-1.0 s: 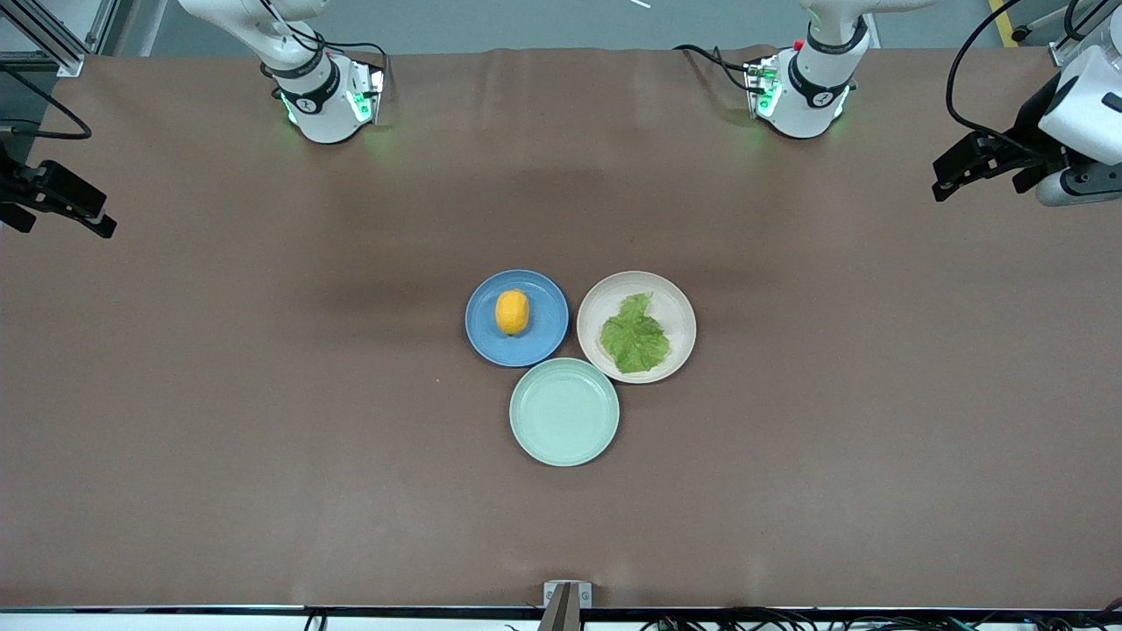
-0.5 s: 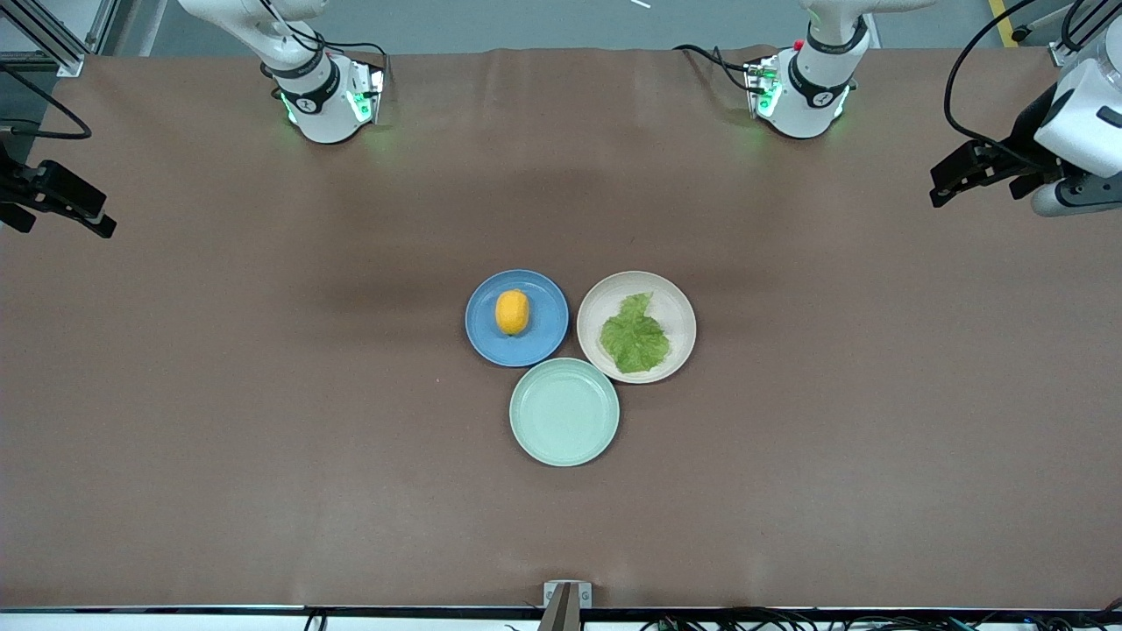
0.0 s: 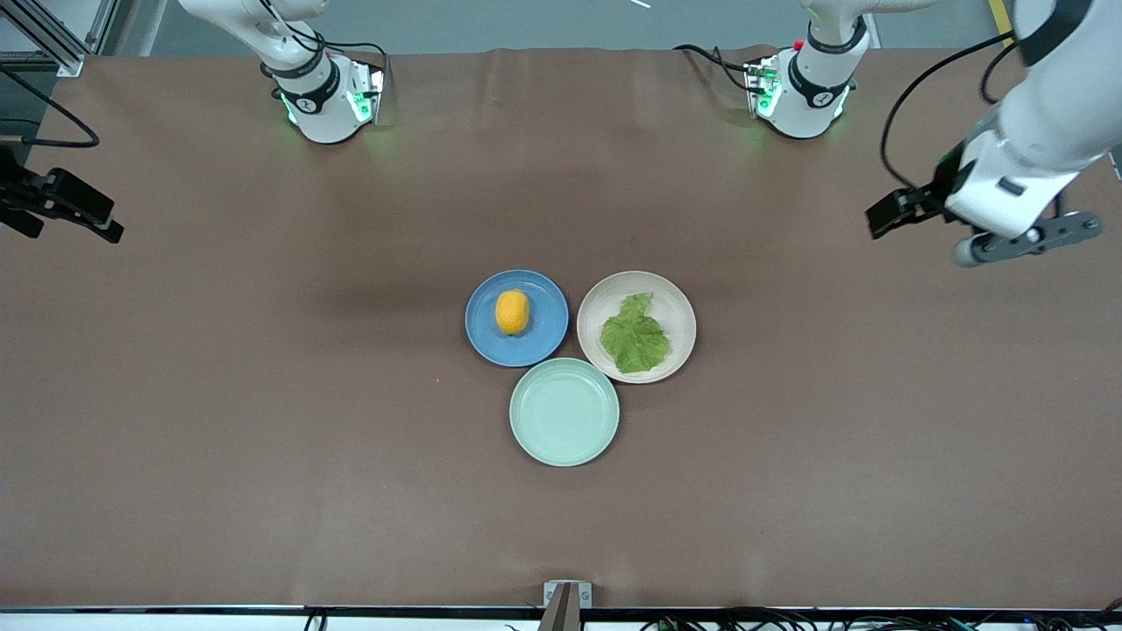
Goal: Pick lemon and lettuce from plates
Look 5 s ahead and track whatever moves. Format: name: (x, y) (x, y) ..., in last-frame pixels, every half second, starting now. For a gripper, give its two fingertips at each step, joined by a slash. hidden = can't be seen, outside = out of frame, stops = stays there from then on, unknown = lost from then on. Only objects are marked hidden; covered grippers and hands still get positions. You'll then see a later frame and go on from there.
yellow lemon: (512, 312) (512, 312) (512, 312) (512, 312) (512, 312) (512, 312) (512, 312) (485, 310) (312, 312) (249, 328) (238, 343)
green lettuce leaf: (635, 335) (635, 335) (635, 335) (635, 335) (635, 335) (635, 335) (638, 336) (637, 342) (688, 343) (769, 352) (815, 362)
robot's left gripper: (874, 234)/(940, 218) (789, 295)/(835, 263) (695, 336)/(717, 293) (664, 352)/(669, 312) (648, 352)/(649, 315) (645, 348)/(645, 314) (647, 342)/(648, 322) (650, 340)/(650, 337) (705, 340)/(705, 338) (804, 355)/(805, 352) (844, 367)/(845, 365)
robot's right gripper: (44, 232)/(118, 236) (184, 256)/(255, 248) (396, 280)/(455, 276) (476, 298)/(525, 298) (479, 309)/(525, 310) (490, 308)/(534, 309) (499, 310)/(527, 311) (470, 295)/(502, 297) (290, 297)/(325, 296) (193, 328)/(225, 325) (225, 338)/(255, 335)

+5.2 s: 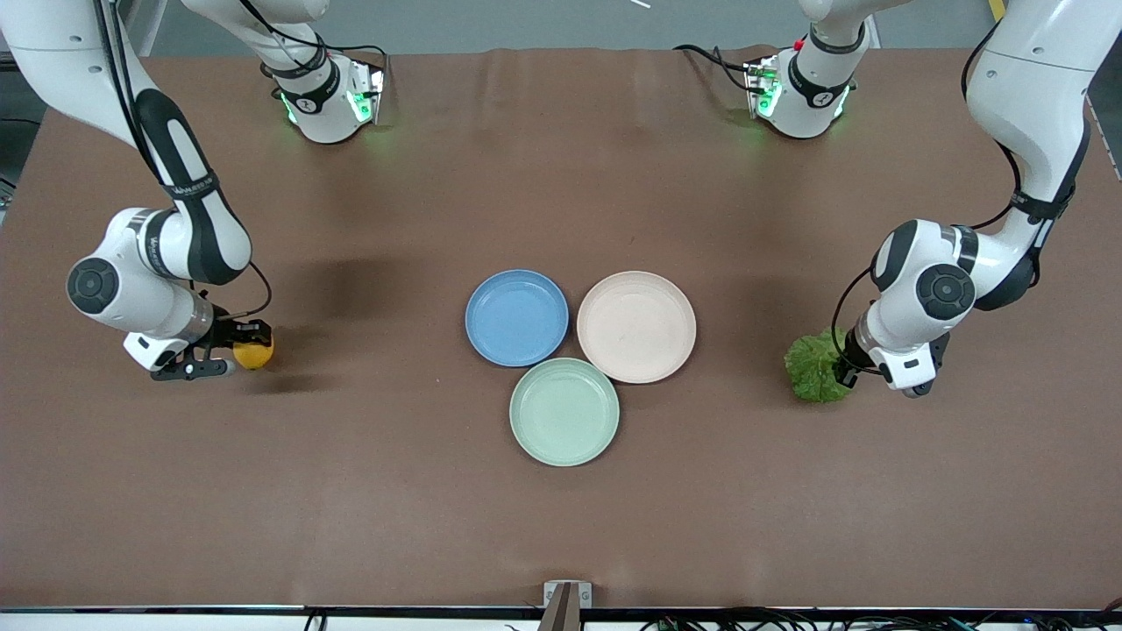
robot's left gripper: (839, 370)/(841, 366) (842, 385)/(855, 357) (862, 378)/(898, 340) (878, 352)/(932, 320) (912, 319)/(979, 294) (958, 253)/(1033, 235) (982, 223)/(1057, 211) (952, 198)/(1026, 190) (937, 193)/(1010, 188) stops
robot's right gripper: (237, 344)/(265, 341) (242, 348)/(270, 345) (207, 333)/(254, 330) (134, 267)/(191, 264) (116, 242)/(180, 244) (83, 241)/(152, 243) (65, 241)/(137, 243) (45, 239)/(119, 242) stops

